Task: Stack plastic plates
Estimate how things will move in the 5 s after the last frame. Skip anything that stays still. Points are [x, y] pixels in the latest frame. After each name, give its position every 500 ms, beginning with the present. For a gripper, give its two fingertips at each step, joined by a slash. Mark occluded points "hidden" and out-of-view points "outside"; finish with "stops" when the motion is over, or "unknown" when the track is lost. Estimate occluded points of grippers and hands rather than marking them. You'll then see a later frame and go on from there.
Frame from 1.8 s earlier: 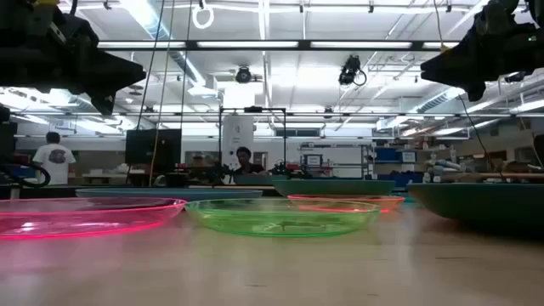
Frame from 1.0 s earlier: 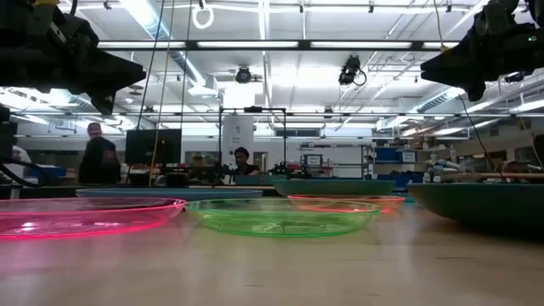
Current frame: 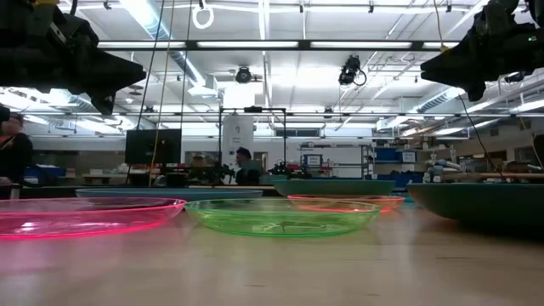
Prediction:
robot's left gripper: [145, 75]/[142, 70] [145, 75]/[142, 70] [145, 69]/[142, 62] [145, 60]/[142, 53] [143, 50]/[139, 42] [160, 48]/[158, 41] [195, 44]/[195, 38] [244, 78]/[246, 74] [284, 121]/[285, 120] [306, 150]/[307, 149] [307, 155]/[308, 158]
robot's right gripper: [421, 69]/[421, 78] [421, 69]/[421, 77] [421, 69]/[421, 78] [421, 69]/[421, 77] [420, 61]/[420, 71] [422, 36]/[420, 49] [406, 64]/[405, 76] [387, 91]/[388, 100] [382, 101]/[385, 108] [385, 89]/[386, 96] [381, 81]/[381, 86]

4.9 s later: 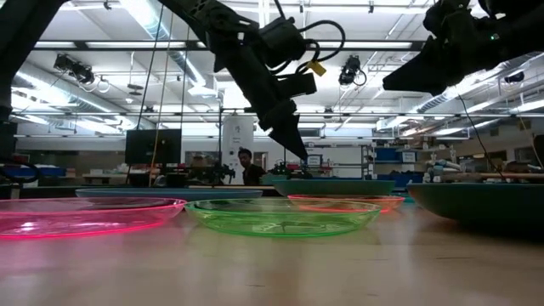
large green plate: [334, 188] [334, 188] [331, 187] [313, 182] [285, 158] [241, 149] [194, 151] [183, 163] [180, 177] [179, 183] [179, 183]
robot's left gripper: [306, 155]/[307, 158] [311, 169]/[312, 172] [297, 190]/[296, 195] [292, 191]/[292, 191] [282, 157]/[282, 157] [237, 143]/[237, 143] [191, 145]/[191, 145] [163, 170]/[163, 171] [168, 170]/[164, 175] [214, 150]/[208, 155] [297, 118]/[296, 118]
robot's right gripper: [383, 82]/[383, 87] [376, 79]/[375, 84] [373, 84]/[372, 89] [370, 84]/[369, 88] [367, 80]/[367, 83] [367, 80]/[367, 82] [362, 76]/[364, 77] [357, 66]/[360, 66] [356, 64]/[358, 65] [356, 71]/[358, 72] [358, 83]/[361, 83]

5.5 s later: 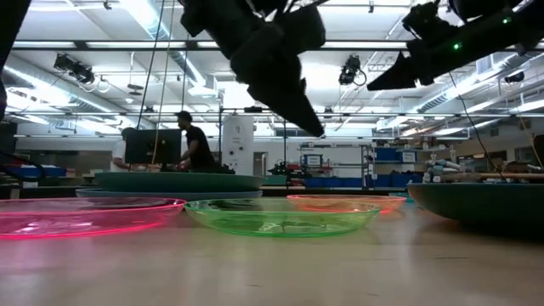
dark green plate: [502, 206] [502, 206] [502, 206] [502, 206] [502, 206] [501, 206] [490, 202] [435, 172] [344, 144] [276, 144] [223, 139]
robot's left gripper: [323, 135]/[322, 133] [355, 145]/[347, 149] [432, 74]/[420, 86] [456, 56]/[442, 62] [464, 179]/[446, 196] [453, 209]/[431, 226] [430, 219]/[428, 221] [377, 159]/[375, 161] [297, 144]/[296, 144] [251, 133]/[250, 134] [199, 131]/[198, 131]
robot's right gripper: [367, 87]/[370, 88] [387, 100]/[389, 105] [392, 66]/[392, 77] [394, 13]/[391, 27] [396, 19]/[394, 33] [395, 22]/[393, 35] [395, 22]/[393, 35] [395, 22]/[394, 36] [392, 7]/[389, 19] [384, 15]/[384, 25] [379, 19]/[378, 30]

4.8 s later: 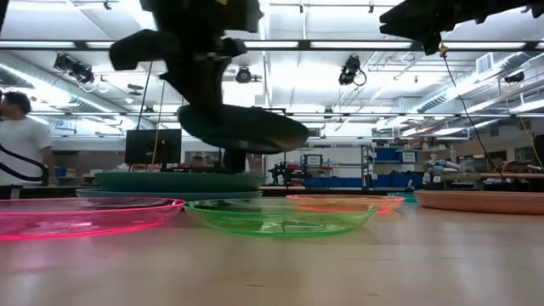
dark green plate: [243, 129] [194, 153] [183, 167] hidden hidden hidden hidden hidden hidden hidden hidden
opaque salmon plate: [488, 201] [488, 201] [488, 201] [488, 201] [488, 201] [488, 201] [473, 197] [454, 192] [435, 187] [411, 199] [400, 194]
translucent orange plate: [346, 204] [346, 204] [346, 204] [346, 204] [346, 204] [346, 204] [340, 204] [333, 204] [326, 204] [298, 182] [285, 185]
robot's left gripper: [219, 126]/[217, 126] [173, 151]/[172, 152] [167, 171]/[166, 173] [171, 169]/[166, 174] [169, 164]/[162, 169] [193, 141]/[186, 145] [205, 138]/[198, 142] [203, 137]/[196, 142] [203, 137]/[196, 142] [200, 138]/[193, 143] [206, 135]/[199, 139]
robot's right gripper: [380, 21]/[380, 31] [378, 19]/[378, 29] [378, 18]/[378, 28] [378, 18]/[378, 28] [379, 28]/[379, 38] [380, 94]/[382, 99] [408, 151]/[412, 152] [426, 184]/[431, 183] [422, 202]/[423, 200] [404, 197]/[404, 197] [402, 197]/[402, 197]

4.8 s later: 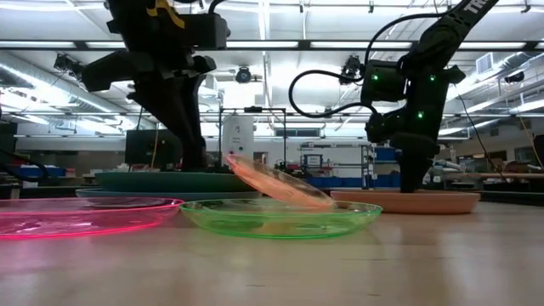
opaque salmon plate: [405, 201] [393, 183] [381, 167] [371, 154] [365, 143] [363, 135] [362, 133] [347, 131] [276, 129] [208, 129] [184, 147]
translucent orange plate: [280, 184] [291, 186] [311, 195] [329, 204] stops
robot's left gripper: [199, 138]/[191, 142] [245, 114]/[240, 117] [271, 99]/[267, 102] [308, 102]/[302, 113] [333, 106]/[320, 131] [324, 124]/[314, 138] [320, 128]/[315, 136] [316, 128]/[312, 135] [250, 134]/[246, 140] [186, 125]/[183, 130] [163, 146]/[160, 152]
robot's right gripper: [404, 197]/[404, 197] [399, 189]/[400, 190] [387, 161]/[387, 161] [378, 156]/[379, 156] [372, 150]/[372, 151] [371, 148]/[371, 149] [362, 142]/[365, 146] [361, 110]/[364, 119] [373, 93]/[376, 101] [368, 89]/[371, 97] [361, 83]/[364, 91]

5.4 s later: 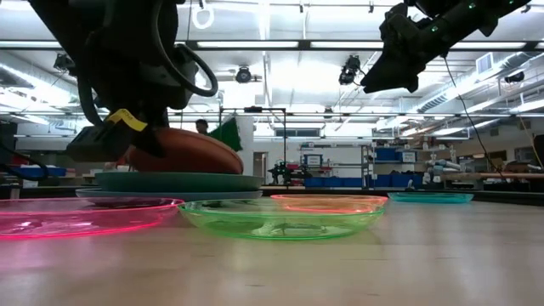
robot's left gripper: [168, 146]/[161, 158] [162, 138]/[151, 152] [162, 149]/[150, 161] [144, 143]/[129, 142] [71, 142]/[45, 131] [3, 124]/outside outside [41, 145]/outside [29, 200]/outside outside outside
robot's right gripper: [361, 83]/[364, 91] [361, 83]/[364, 91] [361, 83]/[364, 91] [361, 83]/[364, 91] [358, 78]/[361, 86] [341, 31]/[343, 39] stops

